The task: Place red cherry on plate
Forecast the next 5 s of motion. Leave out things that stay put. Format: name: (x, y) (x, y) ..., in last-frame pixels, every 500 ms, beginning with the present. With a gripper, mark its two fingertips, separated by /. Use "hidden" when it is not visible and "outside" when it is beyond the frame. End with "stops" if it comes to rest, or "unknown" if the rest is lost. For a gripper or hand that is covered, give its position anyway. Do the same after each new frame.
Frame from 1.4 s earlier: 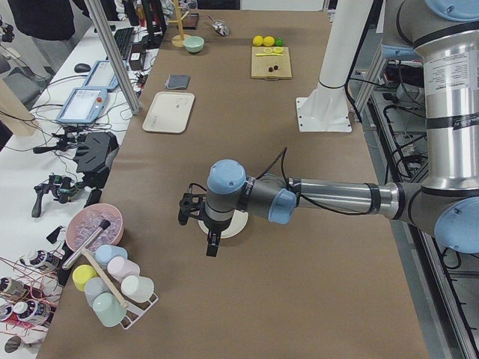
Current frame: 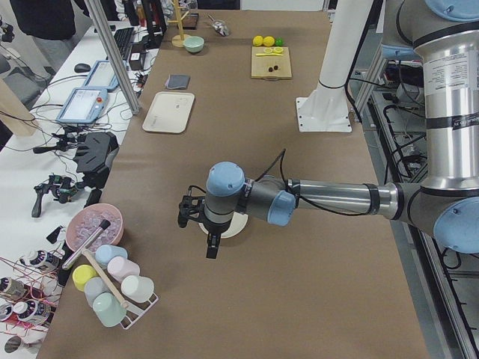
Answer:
round cream plate: (223, 217) (223, 217) (223, 217) (223, 217) (223, 217) (223, 217) (223, 217) (220, 213) (214, 204) (207, 195) (202, 164)
robot's left gripper: (210, 255)/(215, 229) (210, 255)/(214, 229) (210, 256)/(214, 230) (206, 251)/(211, 226) (196, 224)/(204, 202) (198, 238)/(206, 216) (205, 245)/(213, 225) (210, 243)/(217, 227) (214, 237)/(216, 231) (210, 225)/(210, 224) (183, 189)/(183, 188)

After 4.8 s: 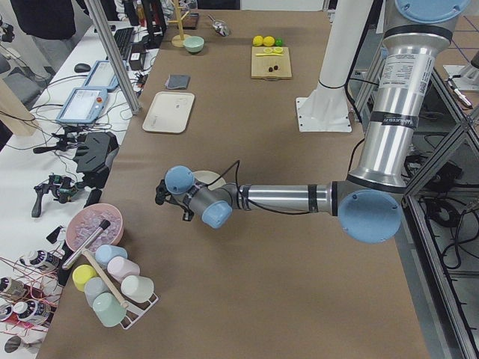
round cream plate: (204, 190) (200, 138) (210, 106) (225, 105) (237, 111) stops
robot's left gripper: (194, 210)/(195, 209) (185, 157)/(185, 156) (213, 117)/(213, 117) (233, 119)/(233, 118) (240, 125)/(240, 125) (239, 125)/(238, 123) (231, 130)/(230, 118) (219, 136)/(220, 121) (212, 138)/(215, 123) stops
robot's right gripper: outside outside outside outside outside (227, 12)/(231, 8) (236, 34)/(240, 31) (255, 53)/(255, 48) (270, 67)/(267, 61) (273, 69)/(270, 63) (274, 66)/(273, 64)

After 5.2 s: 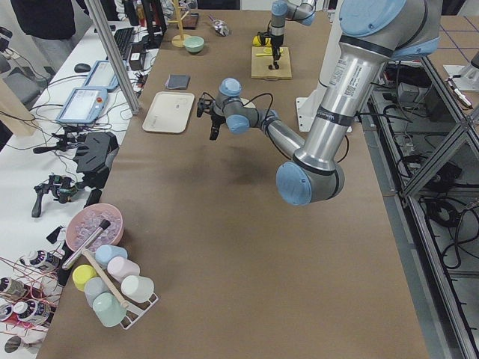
pair of dark red cherries: (274, 67) (260, 72) (247, 77) (235, 84) (238, 100) (240, 111) stops
robot's left gripper: (211, 139)/(214, 124) (210, 141)/(213, 126) (202, 151)/(207, 136) (190, 175)/(198, 159) (180, 190)/(189, 173) (179, 194)/(188, 176) (183, 204)/(192, 186) (183, 218)/(192, 198) (176, 234)/(188, 211) (180, 248)/(191, 224) (188, 256)/(198, 231)
robot's right gripper: (274, 65)/(274, 65) (269, 59)/(269, 59) (253, 63)/(253, 63) (235, 82)/(235, 81) (234, 103)/(234, 102) (240, 110)/(240, 108) (229, 96)/(230, 88) (227, 52)/(226, 44) (228, 21)/(226, 14) (237, 9)/(237, 3) (239, 6)/(240, 1)

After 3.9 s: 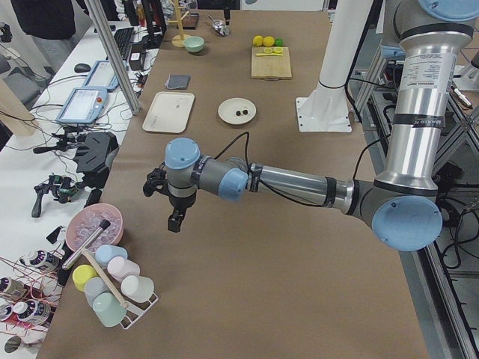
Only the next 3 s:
robot's left gripper: (178, 229)/(188, 207) (179, 246)/(190, 222) (187, 255)/(197, 230) stops
robot's right gripper: (227, 26)/(225, 19) (235, 10)/(235, 4) (239, 7)/(240, 1) stops

